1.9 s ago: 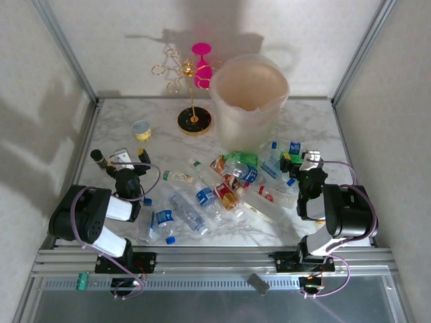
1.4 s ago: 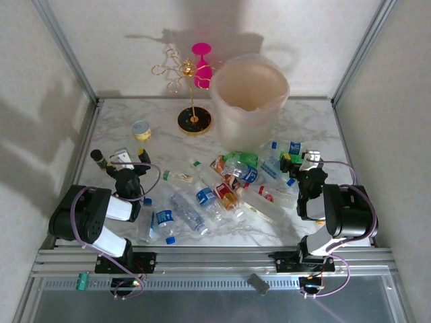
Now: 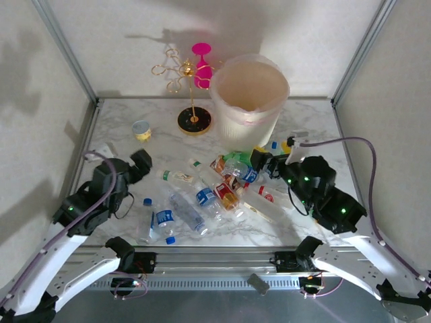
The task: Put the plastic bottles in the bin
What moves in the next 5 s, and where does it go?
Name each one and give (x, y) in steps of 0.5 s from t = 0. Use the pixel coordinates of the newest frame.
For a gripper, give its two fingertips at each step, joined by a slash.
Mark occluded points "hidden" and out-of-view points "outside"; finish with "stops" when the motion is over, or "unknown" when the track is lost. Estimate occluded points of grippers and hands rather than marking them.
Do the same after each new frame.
clear blue-capped bottle with blue-white label: (146, 221) (146, 221) (148, 221) (150, 221) (150, 211) (152, 192) (173, 178) (191, 175) (189, 173) (184, 144) (218, 126)
blue-capped Pepsi bottle: (165, 221) (165, 221) (167, 219) (171, 216) stops
robot's left gripper: (120, 167)/(143, 152) (125, 215)/(149, 201) (129, 229)/(152, 216) (139, 224)/(156, 213) (140, 224)/(152, 216) (144, 188)/(154, 182) (174, 170)/(182, 172) (186, 169)/(193, 173) (183, 166)/(195, 174) (146, 145)/(166, 148) (127, 144)/(144, 140)
robot's right gripper: (254, 147)/(280, 144) (238, 171)/(262, 165) (230, 176)/(250, 168) (228, 179)/(247, 172) (224, 176)/(243, 170) (222, 163)/(240, 157) (195, 157)/(208, 153) (182, 151)/(191, 149) (182, 150)/(186, 149) (182, 124)/(187, 123) (191, 114)/(196, 113)

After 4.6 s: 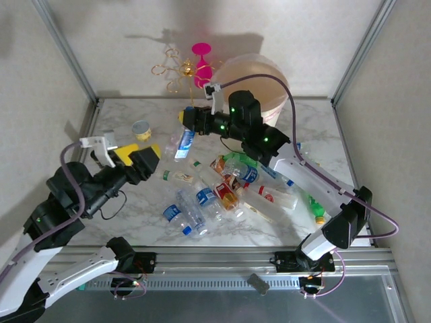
clear blue-capped bottle with blue-white label: (182, 137) (226, 123) (261, 99) (253, 90) hidden hidden hidden hidden hidden hidden hidden
robot's left gripper: (139, 144)/(158, 144) (131, 146)/(148, 143) (162, 150)/(180, 150) (160, 154)/(182, 148) (146, 186)/(166, 174) (147, 190)/(167, 178) (143, 197)/(161, 183) (150, 210)/(166, 196) (158, 213)/(172, 199) (157, 216)/(171, 202) (162, 211)/(174, 199)
robot's right gripper: (181, 115)/(186, 114) (203, 115)/(209, 114) (273, 74)/(280, 76) (260, 67)/(266, 70) (245, 85)/(258, 88) (248, 82)/(263, 84) (225, 150)/(234, 145) (238, 187)/(244, 186) (250, 186)/(254, 187) (254, 185)/(258, 186) (255, 183)/(260, 184)

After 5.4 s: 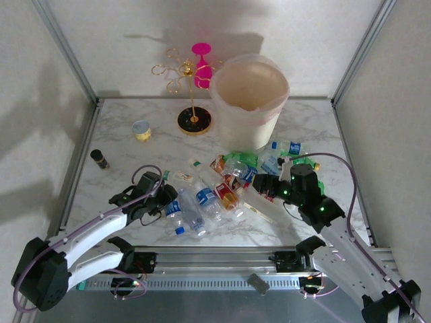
blue-capped Pepsi bottle: (173, 211) (178, 190) (191, 170) (199, 171) (208, 172) (234, 130) (261, 88) hidden hidden hidden hidden
robot's left gripper: (162, 202)/(173, 194) (157, 174)/(167, 168) (185, 152)/(192, 149) (196, 151)/(201, 150) (197, 151)/(206, 150) (158, 138)/(176, 136) (165, 156)/(185, 155) (166, 162)/(185, 161) (164, 167)/(184, 165) (159, 168)/(180, 165) (146, 165)/(169, 159)
robot's right gripper: (253, 179)/(262, 180) (240, 180)/(249, 178) (204, 186)/(216, 174) (197, 174)/(202, 166) (205, 174)/(209, 168) (218, 155)/(225, 150) (255, 86)/(266, 86) (254, 77)/(264, 78) (242, 84)/(255, 85) (241, 79)/(260, 80) (221, 103)/(239, 97)

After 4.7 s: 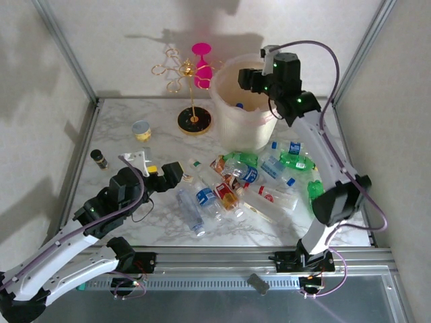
clear unlabelled bottle: (191, 212) (191, 212) (191, 212) (191, 212) (191, 212) (190, 212) (187, 204) (195, 186) (201, 179) (203, 179) (213, 166)
robot's left gripper: (157, 166)/(178, 163) (134, 166)/(156, 158) (145, 186)/(166, 177) (161, 195)/(180, 186) (174, 204)/(191, 197) (179, 202)/(192, 195) (175, 195)/(186, 190) (188, 159)/(195, 158) (200, 156)/(205, 157) (203, 157)/(206, 159) (186, 150)/(198, 154)
robot's right gripper: (242, 73)/(261, 73) (208, 140)/(224, 131) (223, 189)/(237, 182) (240, 191)/(253, 189) (242, 193)/(256, 192) (242, 192)/(256, 191) (237, 187)/(253, 186) (216, 186)/(229, 180) (205, 185)/(213, 176) (203, 184)/(204, 180) (209, 174)/(213, 171)

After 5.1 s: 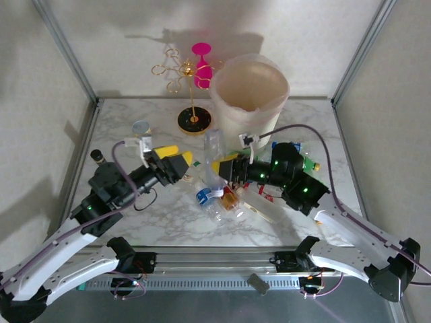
clear unlabelled bottle: (215, 162) (260, 80) (257, 71) (253, 88) (249, 105) (248, 112) stops
robot's left gripper: (178, 147)/(190, 152) (175, 152)/(190, 157) (176, 157)/(192, 163) (177, 160)/(194, 166) (175, 159)/(192, 164) (163, 162)/(181, 159) (155, 179)/(175, 172) (150, 181)/(171, 173) (150, 179)/(171, 171) stops
robot's right gripper: (213, 165)/(218, 162) (252, 85)/(263, 86) (252, 73)/(263, 74) (240, 94)/(255, 94) (244, 85)/(261, 85) (240, 117)/(257, 114) (225, 173)/(240, 166) (202, 205)/(216, 197) (199, 207)/(213, 199) (197, 203)/(211, 195) (204, 208)/(218, 200)

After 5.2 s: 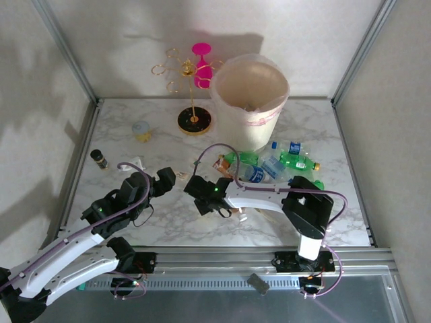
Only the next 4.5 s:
white-capped water bottle with blue label: hidden hidden hidden (256, 83) (256, 73) (247, 88) (240, 106) hidden hidden hidden
robot's left gripper: (148, 178)/(169, 170) (149, 170)/(170, 164) (172, 151)/(189, 155) (188, 117)/(209, 120) (198, 121)/(219, 121) (191, 126)/(213, 125) (187, 132)/(208, 130) (181, 131)/(202, 127) (161, 153)/(179, 141) (152, 177)/(166, 157)
robot's right gripper: (204, 205)/(216, 199) (204, 194)/(217, 188) (218, 156)/(231, 151) (247, 86)/(261, 86) (248, 79)/(261, 80) (243, 94)/(257, 96) (239, 97)/(258, 98) (243, 83)/(266, 83) (238, 121)/(263, 115) (229, 162)/(247, 157)

